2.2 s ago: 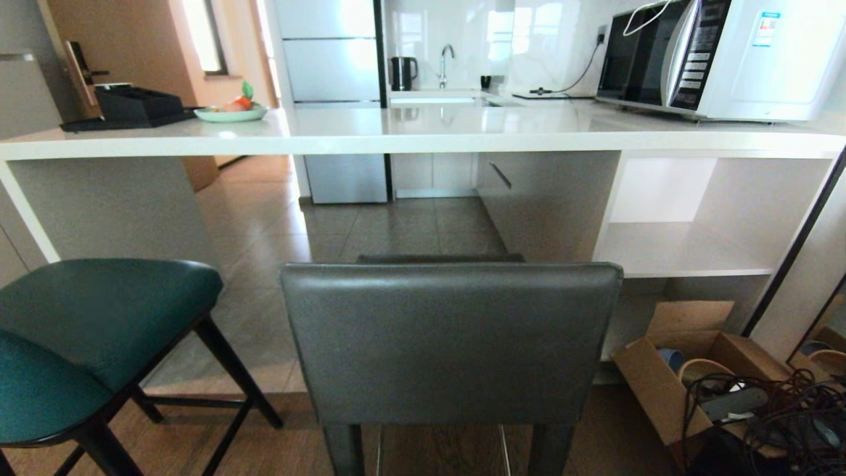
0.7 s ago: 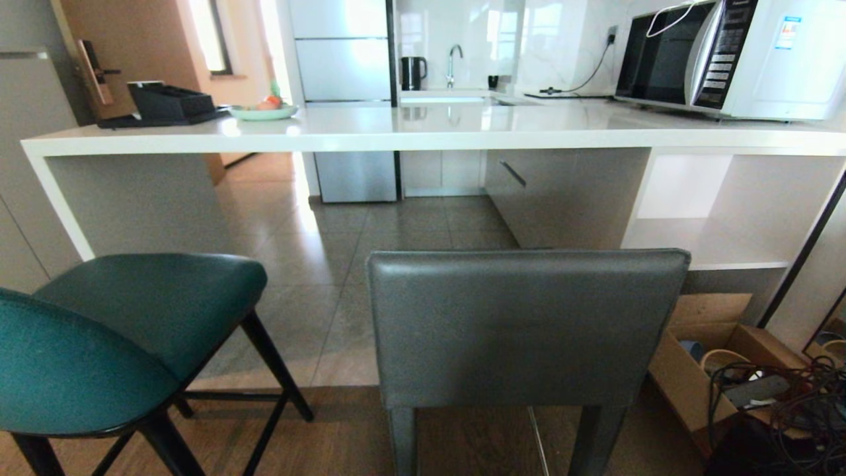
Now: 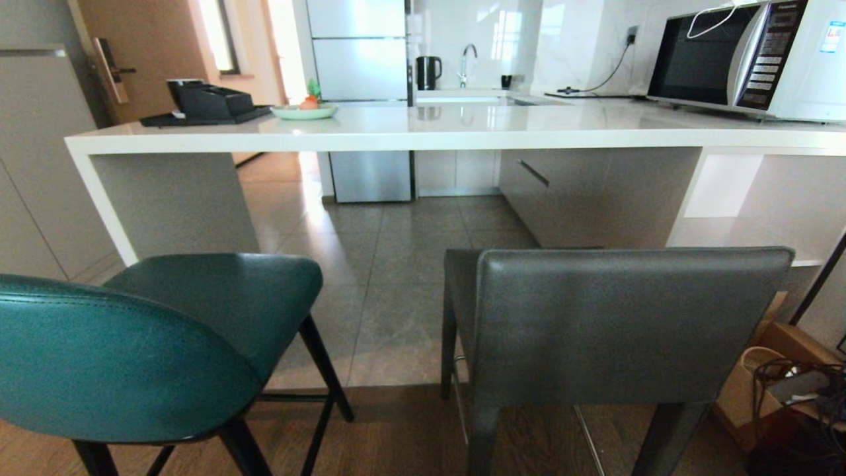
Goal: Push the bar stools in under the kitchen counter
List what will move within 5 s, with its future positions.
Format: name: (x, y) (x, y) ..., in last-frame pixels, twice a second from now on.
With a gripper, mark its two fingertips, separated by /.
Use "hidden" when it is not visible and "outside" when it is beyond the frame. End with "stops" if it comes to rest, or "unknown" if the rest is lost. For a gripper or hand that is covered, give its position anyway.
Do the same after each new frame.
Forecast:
teal bar stool: (159, 365) (187, 366) (232, 367) (298, 367) (370, 366) (442, 364) (476, 364) stops
left gripper: outside outside outside outside outside outside outside outside outside (147, 353)/(153, 361) (183, 348)/(189, 356)

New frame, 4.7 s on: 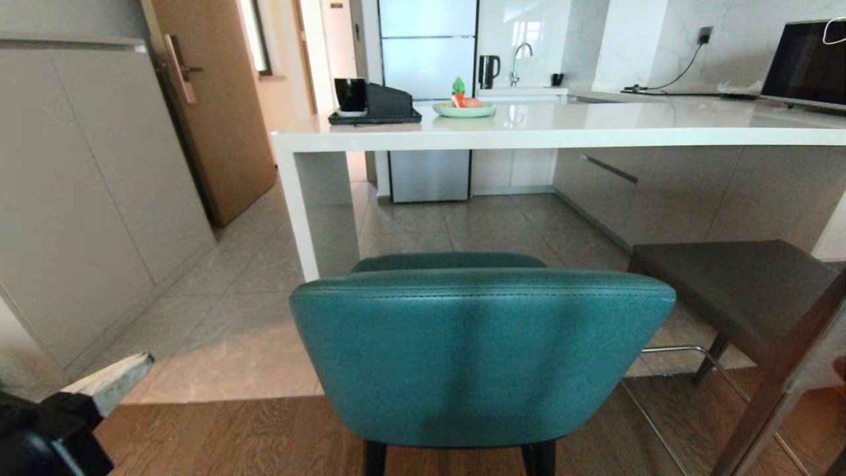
teal bar stool: (476, 364) (476, 364) (476, 364) (478, 363) (484, 358) (478, 349) (468, 336) (467, 325) (460, 320) stops
left gripper: (147, 353)/(153, 361) (215, 344)/(220, 352) (284, 334)/(287, 343) (343, 327)/(346, 337) (359, 325)/(362, 335) (363, 315)/(366, 324) (365, 298)/(367, 307) (373, 274)/(375, 282) (371, 268)/(374, 276) stops
right gripper: outside outside outside (640, 305)/(636, 314) (615, 307)/(613, 317) (596, 293)/(593, 302) (574, 274)/(572, 282) (570, 269)/(567, 277) (557, 261)/(554, 269) (545, 253)/(542, 260) (547, 253)/(544, 260)

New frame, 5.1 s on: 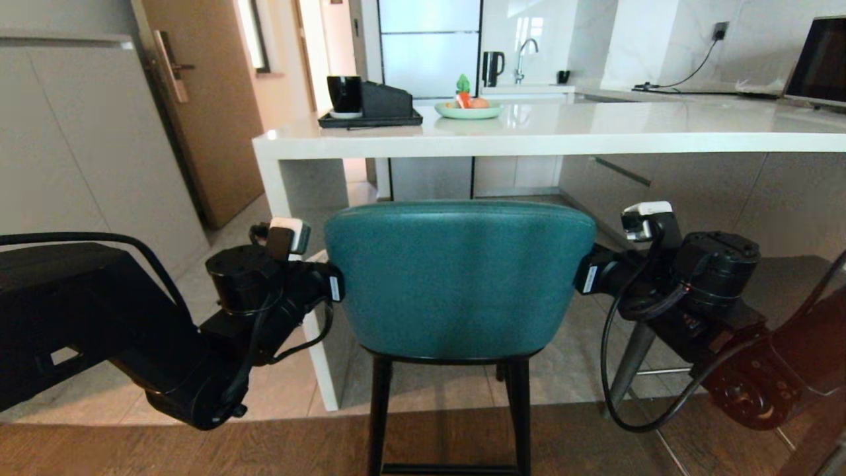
teal bar stool: (456, 315) (455, 314) (454, 314) (453, 313) (448, 310) (443, 307) stops
left gripper: (373, 264)/(375, 272) (372, 264)/(374, 272) (371, 264)/(374, 272) (370, 264)/(373, 272) (366, 260)/(369, 268) (362, 257)/(365, 265) (359, 253)/(362, 261) (352, 253)/(355, 260) (321, 253)/(324, 261) (271, 256)/(276, 264) (216, 261)/(222, 269)
right gripper: (547, 253)/(545, 260) (545, 252)/(543, 260) (544, 251)/(541, 259) (541, 250)/(539, 258) (534, 247)/(531, 255) (526, 244)/(524, 252) (520, 242)/(517, 250) (526, 238)/(523, 246) (573, 229)/(570, 237) (648, 228)/(643, 237) (730, 234)/(724, 243)

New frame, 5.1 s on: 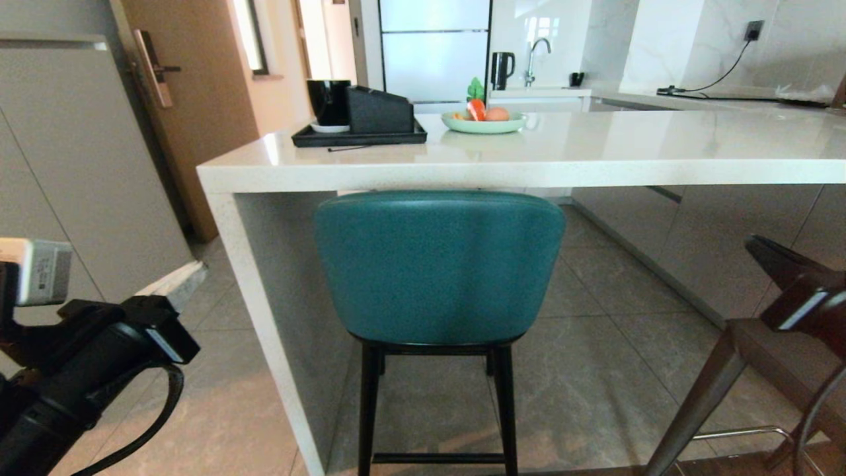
left gripper: (201, 262)/(208, 270) (89, 316)/(97, 324) outside outside outside outside outside outside outside outside outside

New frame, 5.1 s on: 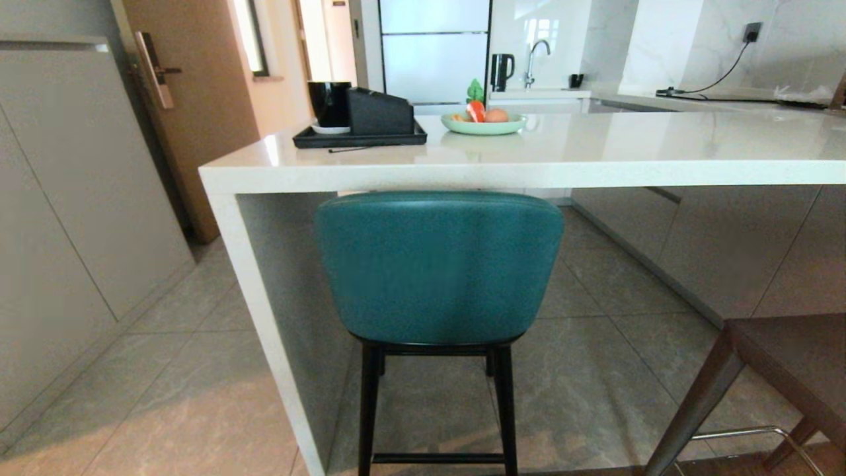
teal bar stool: (439, 305) (439, 305) (437, 298) (433, 271) (431, 255) (431, 255) (426, 255) (387, 255) (349, 255) (308, 255) (272, 255)

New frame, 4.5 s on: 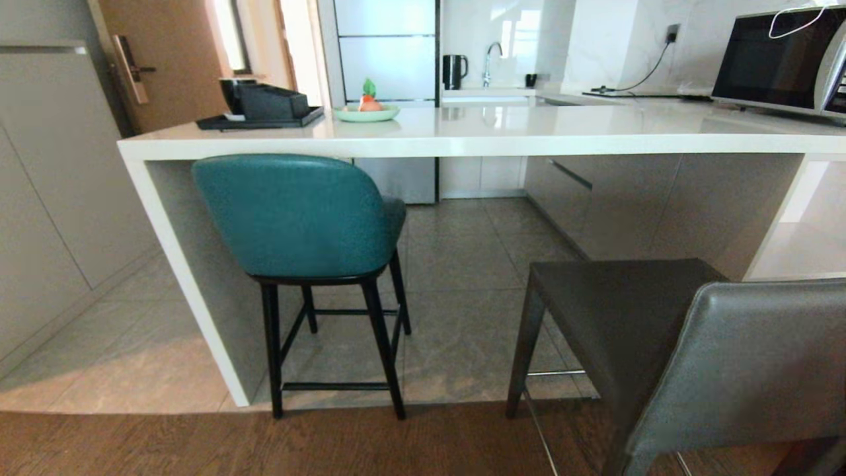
teal bar stool: (305, 255) (269, 255) (235, 255) (200, 255) (176, 255) (156, 255) stops
left gripper: outside outside outside outside outside outside outside (81, 377)/(90, 386) (173, 345)/(179, 355) (257, 329)/(261, 340) (295, 334)/(298, 344)
right gripper: outside outside outside outside outside outside outside outside (743, 331)/(738, 340) (690, 331)/(686, 341) (618, 333)/(615, 344)

